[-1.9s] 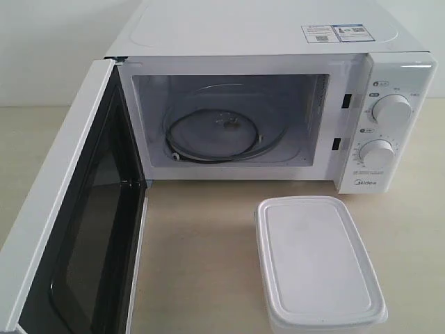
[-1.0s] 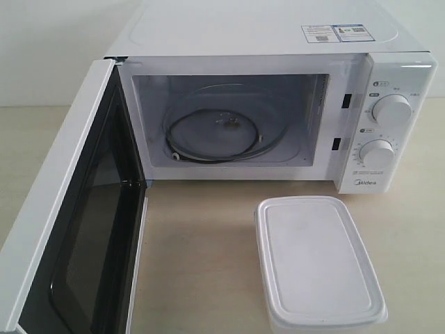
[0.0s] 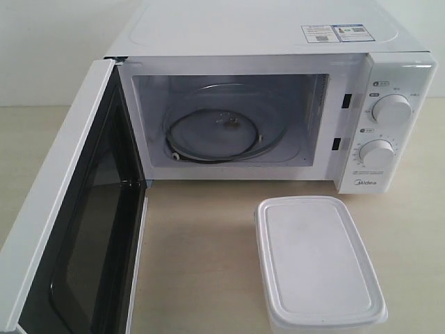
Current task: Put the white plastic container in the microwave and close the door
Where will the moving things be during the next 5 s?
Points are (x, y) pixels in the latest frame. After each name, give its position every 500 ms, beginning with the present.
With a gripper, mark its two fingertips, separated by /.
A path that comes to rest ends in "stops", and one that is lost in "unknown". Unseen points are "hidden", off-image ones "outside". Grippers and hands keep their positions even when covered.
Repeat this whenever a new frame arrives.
white plastic container: (318, 267) (318, 267) (318, 267) (318, 267) (318, 267) (318, 267) (318, 267) (314, 267) (292, 269) (282, 269) (281, 269)
robot's right gripper: outside outside outside outside outside (394, 213)/(394, 213) (385, 230)/(385, 230) (378, 269)/(378, 269) (349, 264)/(349, 264) (340, 268)/(341, 268) (363, 260)/(363, 260)

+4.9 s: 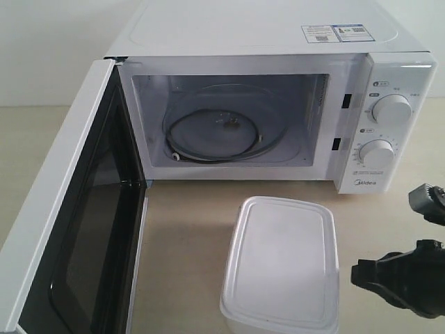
white plastic container: (281, 269) (281, 269) (281, 269) (281, 269) (277, 268) (272, 270) (267, 266) (253, 236) (236, 184) (229, 117) (236, 118)
robot's right gripper: (355, 274)/(355, 274) (348, 266)/(348, 266) (329, 260)/(338, 270) (334, 262)/(352, 282) (310, 248)/(329, 265) (315, 263)/(323, 270) (312, 260)/(315, 263) (304, 232)/(306, 235) (271, 191)/(273, 196) (249, 123)/(251, 129) (250, 127)/(251, 133)

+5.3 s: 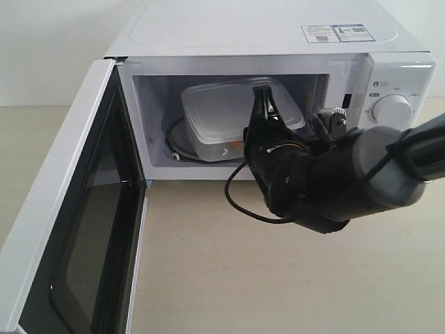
white plastic container: (241, 119) (220, 122) (216, 120) (216, 119) (216, 119) (211, 117) stops
robot's right gripper: (252, 131)/(253, 137) (229, 107)/(231, 125) (231, 103)/(234, 128) (182, 150)/(193, 156) (186, 157)/(186, 157) (198, 136)/(198, 136) (199, 177)/(199, 177) (263, 182)/(263, 181) (292, 144)/(292, 144) outside outside

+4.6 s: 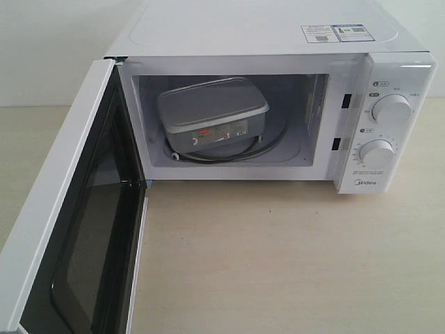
microwave door: (83, 221) (83, 221) (83, 221) (83, 221) (83, 221) (83, 221) (83, 221) (83, 221) (104, 221) (124, 220) (182, 189)
robot's left gripper: outside outside outside outside outside outside outside outside outside (68, 191)/(70, 190) (166, 173)/(168, 172)

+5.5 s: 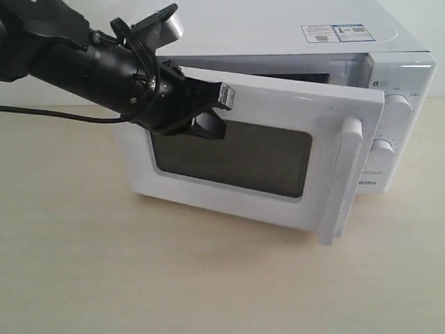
microwave door: (245, 149) (240, 134) (239, 132) (239, 132) (239, 132) (239, 132) (239, 132) (237, 130) stops
robot's left gripper: (223, 133)/(225, 133) (219, 111)/(221, 111) (219, 108)/(221, 108) (178, 81)/(180, 82) (91, 149)/(93, 150) (27, 187)/(30, 188) (7, 151)/(10, 152) outside stops
robot's right gripper: outside outside outside outside outside outside (266, 94)/(266, 94) (326, 78)/(326, 78) (319, 92)/(319, 92) (352, 91)/(352, 91) (410, 72)/(410, 72)

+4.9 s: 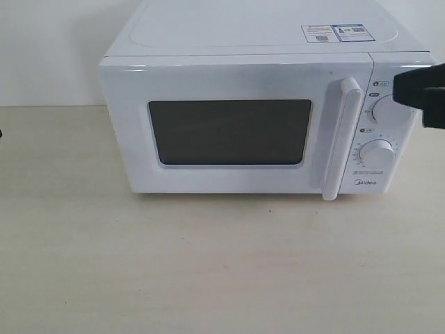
robot's right gripper: (401, 80)/(401, 80) outside outside outside outside outside outside outside outside stops

